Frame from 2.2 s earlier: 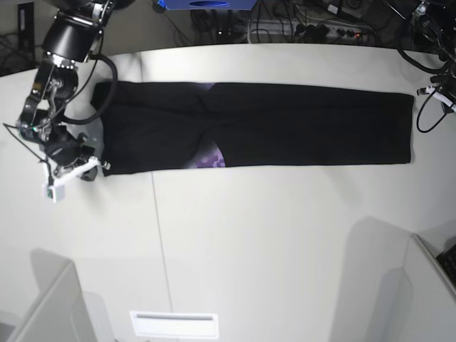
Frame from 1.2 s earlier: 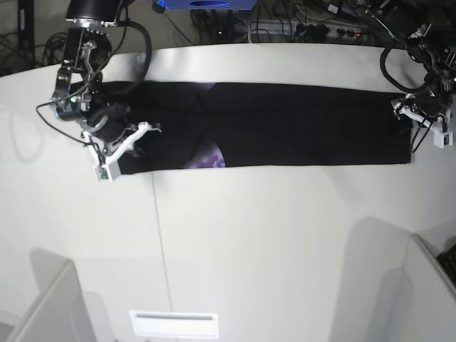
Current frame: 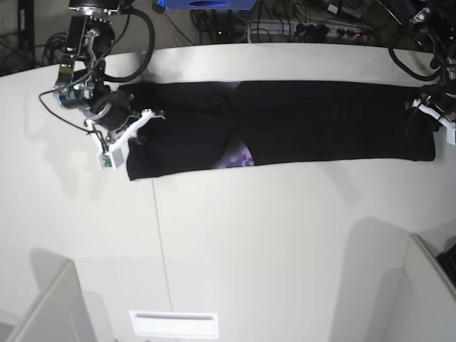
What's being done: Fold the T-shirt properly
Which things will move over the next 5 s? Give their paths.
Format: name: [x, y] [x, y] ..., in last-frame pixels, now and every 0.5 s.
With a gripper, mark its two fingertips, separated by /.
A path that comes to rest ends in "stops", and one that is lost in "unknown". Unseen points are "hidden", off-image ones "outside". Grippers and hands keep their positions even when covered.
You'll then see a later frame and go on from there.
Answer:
black T-shirt with sun print: [274, 125] [256, 126] [248, 126] [242, 126] [240, 126] stops
robot's left gripper: [426, 131]/[424, 132] [373, 135]/[370, 134] [331, 137]/[328, 136] [299, 134]/[296, 132] [298, 130]/[295, 129] [283, 132]/[280, 131] [280, 136]/[278, 134] [280, 143]/[254, 127] [333, 141]/[333, 141] [429, 107]/[429, 107] [428, 104]/[428, 104]
robot's right gripper: [148, 146]/[148, 146] [147, 146]/[147, 146] [146, 149]/[146, 149] [146, 153]/[146, 153] [145, 153]/[145, 153] [146, 153]/[146, 153] [145, 153]/[145, 153] [145, 153]/[145, 153] [149, 150]/[149, 150] [130, 160]/[112, 151] [137, 143]/[124, 134]

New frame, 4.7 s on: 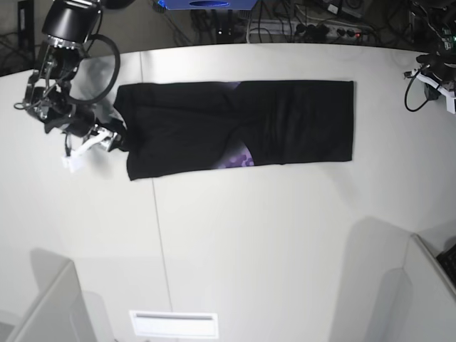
black T-shirt with sun print: [237, 126] [237, 126] [237, 126] [230, 129] [228, 132] [236, 132] [249, 132] [261, 132] [272, 132] [281, 132] [282, 131]
robot's left gripper: [428, 101]/[427, 101] [428, 103]/[428, 103] [414, 105]/[414, 105] [353, 112]/[353, 112] [339, 123]/[339, 123] [321, 126]/[321, 126] [322, 125]/[322, 125] [327, 125]/[327, 125] [328, 123]/[328, 123] stops
robot's right gripper: [129, 154]/[114, 145] [140, 144]/[129, 135] [152, 141]/[141, 135] [137, 145]/[136, 145] [137, 154]/[135, 154] [163, 159]/[161, 159] [195, 159]/[193, 159] [227, 159]/[225, 160] [255, 160]/[252, 160] [292, 153]/[290, 154] [302, 154]/[300, 154]

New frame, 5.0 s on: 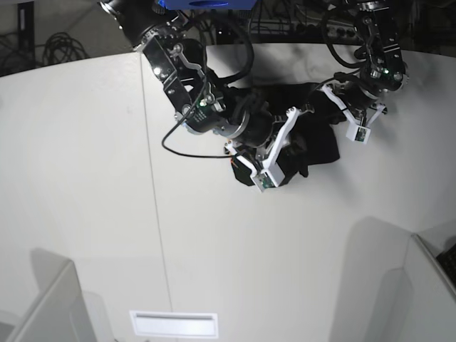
black T-shirt with sun print: [282, 131] [284, 130] [284, 128] [284, 128] [284, 126] [287, 125] stops
robot's left gripper: [325, 121]/[325, 121] [324, 121]/[324, 121] [326, 116]/[326, 116] [368, 97]/[368, 97] [394, 91]/[394, 91] [427, 77]/[427, 77] [426, 79]/[426, 79] [415, 100]/[394, 102] [369, 118]/[343, 120] [353, 123]/[330, 125] [330, 129]/[307, 131]
robot's right gripper: [302, 154]/[300, 154] [315, 148]/[312, 149] [311, 146]/[309, 147] [319, 142]/[317, 143] [319, 138]/[310, 142] [346, 117]/[327, 131] [302, 156]/[302, 157] [217, 152]/[217, 152] [210, 141]/[209, 141] stops

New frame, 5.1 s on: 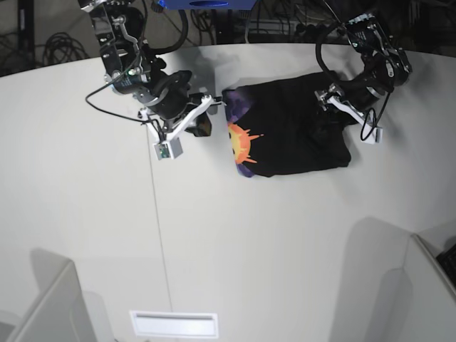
black T-shirt with sun print: [289, 125] [286, 123] [291, 120] [270, 132] [253, 130] [249, 141] [237, 144] [221, 134] [214, 128] [216, 129] [219, 132]
robot's left gripper: [327, 130]/[305, 132] [316, 129]/[312, 128] [321, 135]/[317, 134] [290, 159]/[285, 155] [258, 158]/[255, 153] [254, 173]/[254, 166] [230, 167]/[230, 161] [211, 160]/[212, 153] [204, 155]/[205, 149] [207, 155]/[208, 148] [209, 175]/[214, 150]
robot's right gripper: [207, 139]/[207, 139] [206, 133]/[206, 133] [159, 125]/[159, 125] [144, 108]/[143, 107] [137, 101]/[136, 101] [124, 95]/[124, 95] [124, 95]/[124, 95] [124, 95]/[124, 95] [125, 91]/[124, 90] stops

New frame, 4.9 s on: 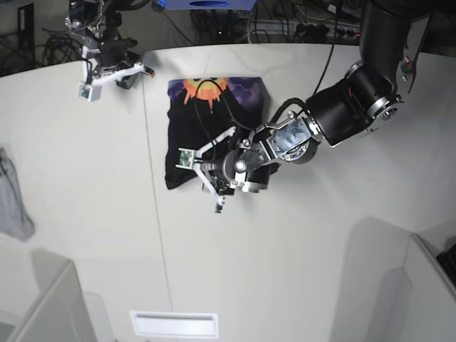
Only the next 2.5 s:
black T-shirt with sun print: [218, 130] [223, 140] stops
robot's left gripper: [209, 168]/[213, 151] [219, 215]/[220, 184] [212, 253]/[207, 228] [302, 187]/[302, 187] [300, 58]/[300, 57] outside
robot's right gripper: [126, 91]/[125, 91] [126, 91]/[125, 91] [124, 93]/[123, 93] [95, 84]/[94, 84] [124, 18]/[124, 18] outside

